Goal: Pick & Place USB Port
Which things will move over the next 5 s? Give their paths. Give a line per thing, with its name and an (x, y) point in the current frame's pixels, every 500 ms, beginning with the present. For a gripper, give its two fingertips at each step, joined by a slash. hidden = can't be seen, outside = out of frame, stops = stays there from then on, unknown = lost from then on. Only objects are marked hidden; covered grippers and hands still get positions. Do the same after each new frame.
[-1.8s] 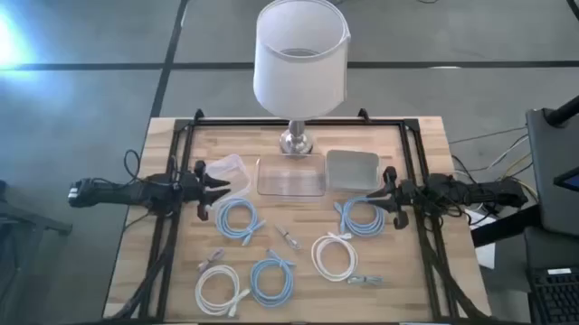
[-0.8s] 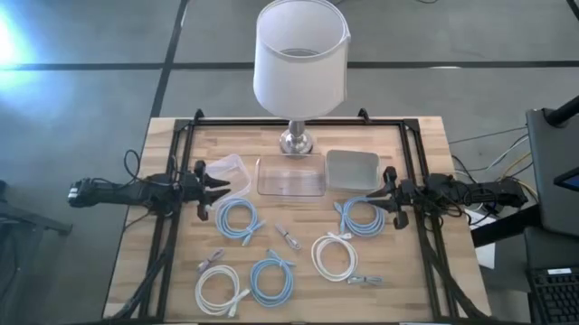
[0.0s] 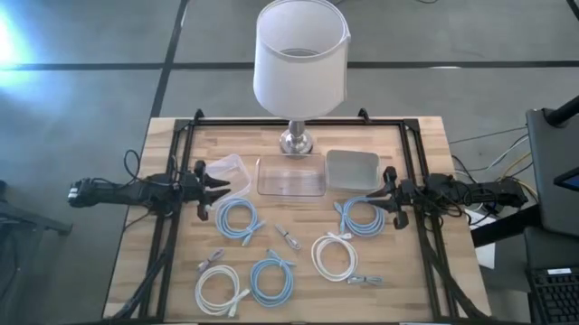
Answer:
robot's left gripper: (231, 185)/(232, 191) (231, 185)/(232, 190) (231, 185)/(232, 191) (231, 185)/(232, 190) (231, 185)/(232, 191) (231, 185)/(232, 190) (231, 185)/(232, 191) (231, 185)/(232, 190) (231, 185)/(232, 191) (228, 173)/(229, 178) (227, 170)/(230, 180)

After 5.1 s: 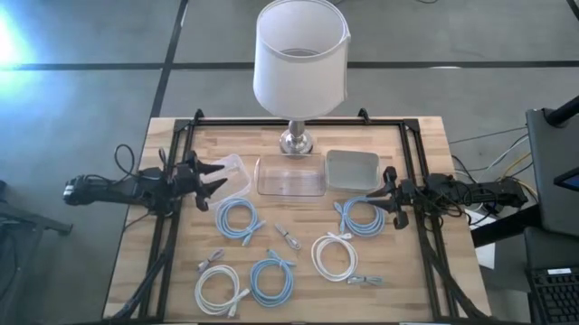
robot's left gripper: (227, 169)/(230, 180) (235, 183)/(237, 194) (235, 200)/(235, 210) (236, 206)/(235, 217) (242, 217)/(240, 227) (250, 223)/(249, 232) (248, 219)/(250, 228) (250, 220)/(254, 227) (254, 222)/(257, 229) (247, 222)/(250, 230) (249, 221)/(253, 232)
robot's right gripper: (367, 201)/(366, 197) (367, 201)/(366, 197) (367, 201)/(366, 197) (367, 201)/(366, 197) (376, 193)/(375, 187) (365, 192)/(363, 181) (335, 187)/(337, 176) (325, 192)/(327, 181) stops

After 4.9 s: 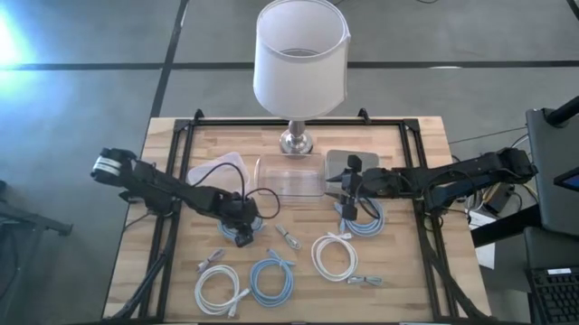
coiled blue cable: (240, 221) (243, 218) (246, 213) (240, 195) (223, 171) (218, 165) (218, 169) (219, 173) stops
robot's left gripper: (249, 220)/(252, 231) (250, 222)/(252, 231) (259, 230)/(259, 231) (246, 211)/(246, 214) (225, 179)/(226, 182) (224, 174)/(225, 176) (221, 176)/(224, 182) (223, 172)/(227, 182) (233, 185)/(236, 195) (253, 210)/(254, 221) (268, 232)/(267, 244)
robot's right gripper: (325, 192)/(326, 182) (325, 192)/(327, 182) (326, 192)/(327, 182) (326, 192)/(327, 182) (326, 192)/(327, 182) (326, 192)/(327, 182) (326, 192)/(327, 182) (326, 192)/(327, 182) (327, 193)/(328, 183) (330, 205)/(329, 195) (331, 208)/(330, 198)

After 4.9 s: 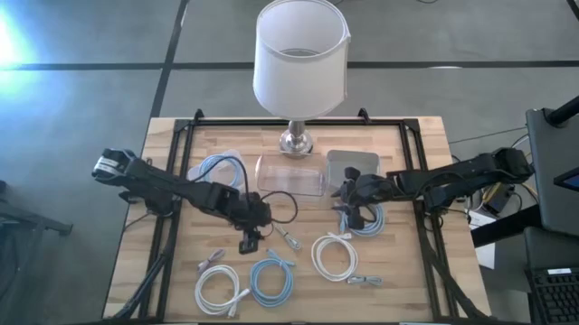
coiled blue cable: (271, 280) (271, 280) (271, 280) (272, 279) (270, 268) (252, 221) (226, 181) (221, 174) (218, 176) stops
robot's left gripper: (265, 227)/(264, 238) (272, 241)/(270, 252) (276, 243)/(275, 254) (277, 253)/(275, 264) (270, 255)/(270, 257) (242, 203)/(243, 207) (213, 168)/(215, 171) (203, 162)/(205, 165) (200, 169)/(204, 173) (205, 168)/(213, 175) (238, 163)/(245, 172)

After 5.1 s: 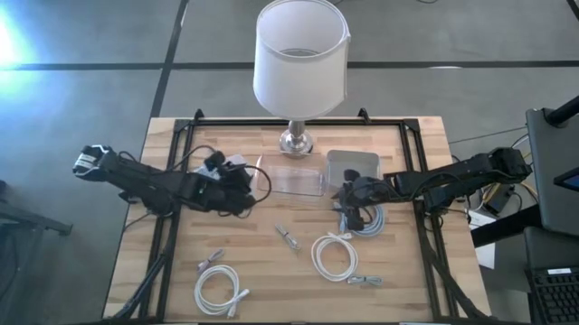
coiled blue cable: (361, 217) (361, 217) (361, 217) (359, 217) (350, 216) (349, 214) (344, 201) (331, 192) (317, 185) (305, 178) (300, 173)
robot's left gripper: (246, 164)/(253, 173) (253, 153)/(260, 162) (255, 148)/(261, 157) (262, 158)/(266, 168) (268, 168)/(270, 178) (271, 168)/(273, 178) (272, 175)/(274, 185) (287, 181)/(288, 191) (287, 175)/(289, 185) (286, 177)/(287, 181) (283, 174)/(284, 176)
robot's right gripper: (332, 209)/(331, 199) (339, 212)/(342, 204) (345, 218)/(348, 212) (343, 220)/(348, 214) (336, 222)/(340, 216) (339, 228)/(340, 228) (336, 215)/(336, 215) (319, 193)/(319, 193) (297, 193)/(297, 193) (296, 192)/(296, 190) (304, 193)/(305, 186)

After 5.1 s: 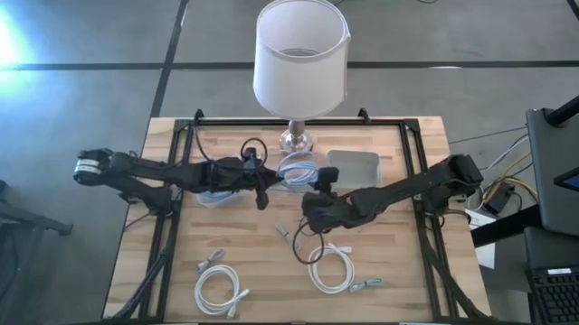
coiled blue cable: (299, 172) (273, 167) (231, 172) (228, 176) stops
robot's left gripper: (282, 173)/(283, 175) (255, 170)/(256, 171) (218, 173)/(219, 175) (217, 181)/(218, 183) (211, 181)/(215, 185) (203, 168)/(209, 176) (233, 171)/(236, 182) (267, 204)/(265, 215) (280, 219)/(277, 229) (280, 224)/(276, 233) (282, 227)/(281, 231)
robot's right gripper: (308, 191)/(309, 183) (328, 182)/(331, 175) (336, 183)/(339, 176) (334, 186)/(336, 179) stops

